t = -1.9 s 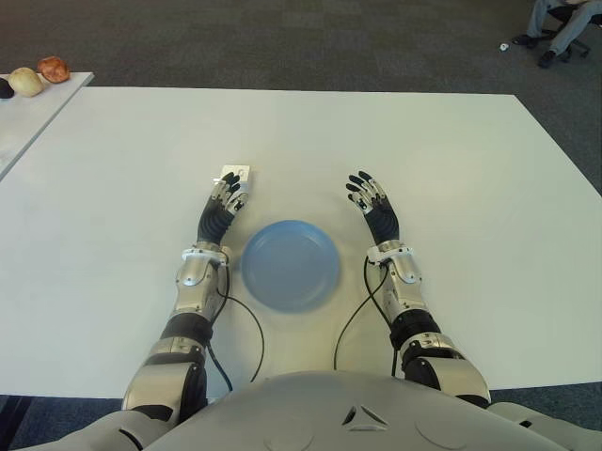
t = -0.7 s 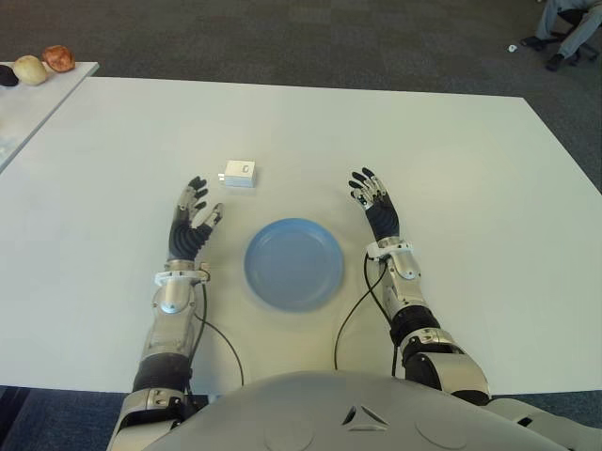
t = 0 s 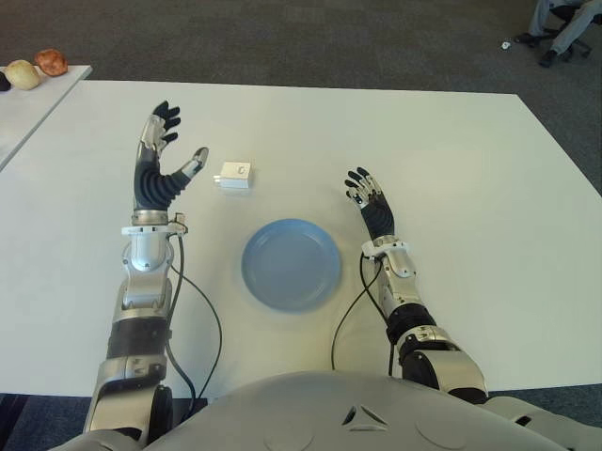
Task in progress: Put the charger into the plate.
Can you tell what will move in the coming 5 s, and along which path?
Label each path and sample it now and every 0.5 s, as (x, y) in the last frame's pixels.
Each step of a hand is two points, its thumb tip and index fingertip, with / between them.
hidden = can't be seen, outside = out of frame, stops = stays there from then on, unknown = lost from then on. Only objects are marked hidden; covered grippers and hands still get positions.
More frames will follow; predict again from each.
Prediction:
white charger: (237, 175) (237, 175) (237, 175) (237, 175) (237, 175) (236, 175) (230, 174) (224, 172) (220, 173) (218, 179) (214, 192)
left robot hand: (205, 148)/(176, 109) (217, 106)/(174, 43) (258, 132)/(245, 67) (250, 179)/(260, 130) (243, 200)/(262, 157) (241, 198)/(258, 169) (238, 196)/(252, 174) (237, 195)/(243, 170) (237, 194)/(237, 167) (234, 197)/(233, 169) (226, 208)/(231, 179)
right robot hand: (347, 193)/(349, 173) (346, 193)/(348, 173) (345, 193)/(346, 173) (343, 193)/(343, 173) (342, 194)/(341, 176) (342, 194)/(341, 176) (342, 195)/(341, 179) (345, 198)/(344, 182) (346, 201)/(345, 185) stops

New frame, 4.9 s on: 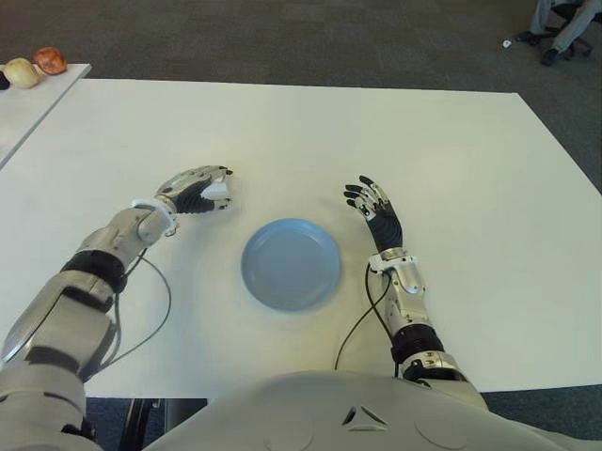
white charger: (216, 185) (204, 219) (203, 216) stops
left robot hand: (229, 201)/(232, 173) (213, 236)/(227, 205) (214, 241)/(227, 206) (215, 244)/(227, 207) (217, 240)/(229, 202) (216, 211)/(224, 167) (218, 200)/(228, 157) (213, 201)/(228, 169) (209, 203)/(228, 181) stops

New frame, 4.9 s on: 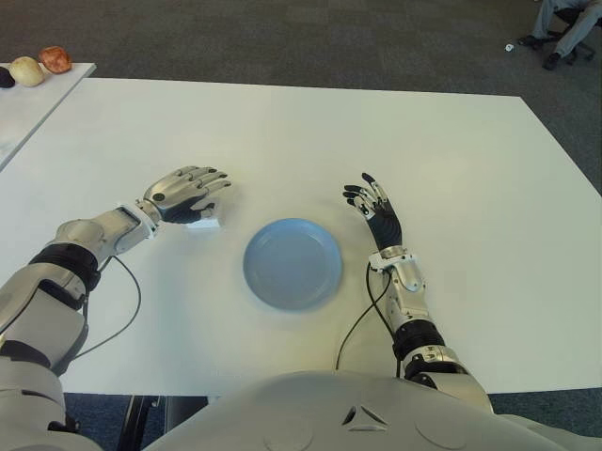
left robot hand: (214, 205)/(230, 184) (215, 205)/(230, 176) (217, 206)/(229, 167) (215, 209)/(227, 171) (214, 213)/(226, 175) (214, 228)/(223, 192) (217, 230)/(224, 195) (222, 230)/(225, 195) (226, 229)/(226, 196) (225, 229)/(224, 194) (220, 227)/(220, 192)

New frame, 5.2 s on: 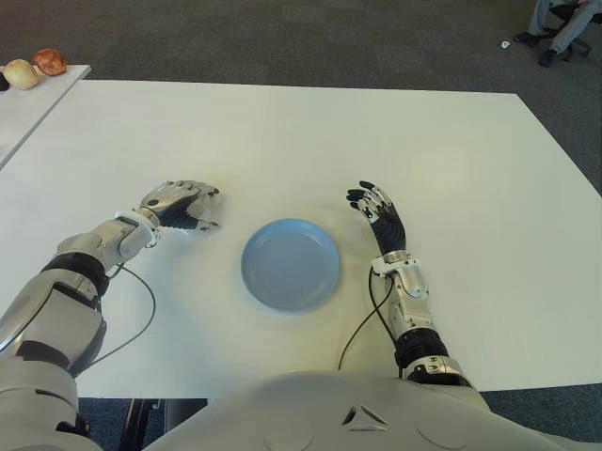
white charger: (193, 212) (183, 221) (174, 231) (170, 234) stops
left robot hand: (218, 225)/(218, 192) (215, 227)/(204, 203) (215, 228)/(203, 200) (213, 227)/(201, 199) (211, 225)/(201, 199) (206, 222)/(201, 193) (199, 221)/(201, 184) (198, 227)/(201, 184) (195, 233)/(199, 184) (185, 241)/(189, 192) (184, 252)/(189, 206)

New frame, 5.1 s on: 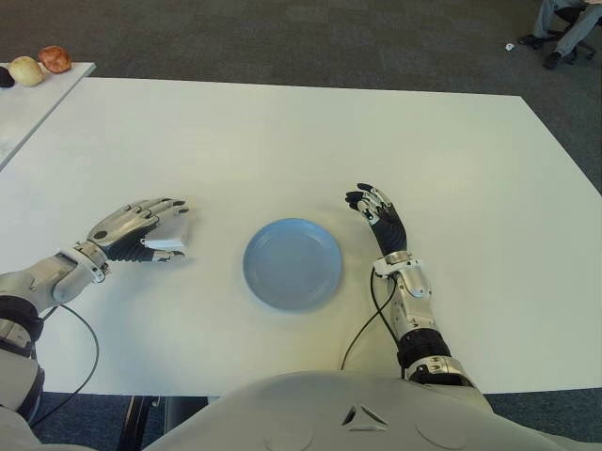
left robot hand: (183, 255)/(189, 210) (191, 255)/(194, 212) (197, 254)/(202, 211) (193, 251)/(199, 208) (189, 248)/(194, 206) (182, 246)/(186, 204) (171, 242)/(175, 197) (165, 245)/(173, 199) (158, 249)/(169, 202) (157, 254)/(171, 208) (159, 256)/(172, 211)

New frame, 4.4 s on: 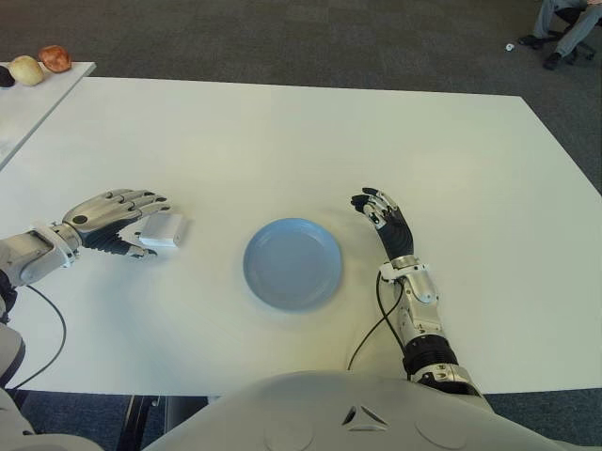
left robot hand: (157, 254)/(170, 208) (158, 256)/(172, 210) (160, 258)/(173, 213) (161, 260)/(174, 216) (162, 258)/(175, 215) (169, 255)/(179, 214) (169, 252)/(178, 214) (169, 249)/(177, 211) (169, 247)/(175, 207) (169, 244)/(173, 203) (167, 241)/(171, 200)
right robot hand: (356, 209)/(352, 198) (357, 210)/(353, 200) (358, 212)/(354, 202) (359, 214)/(356, 204) (360, 216)/(356, 205) (360, 217)/(357, 207) stops

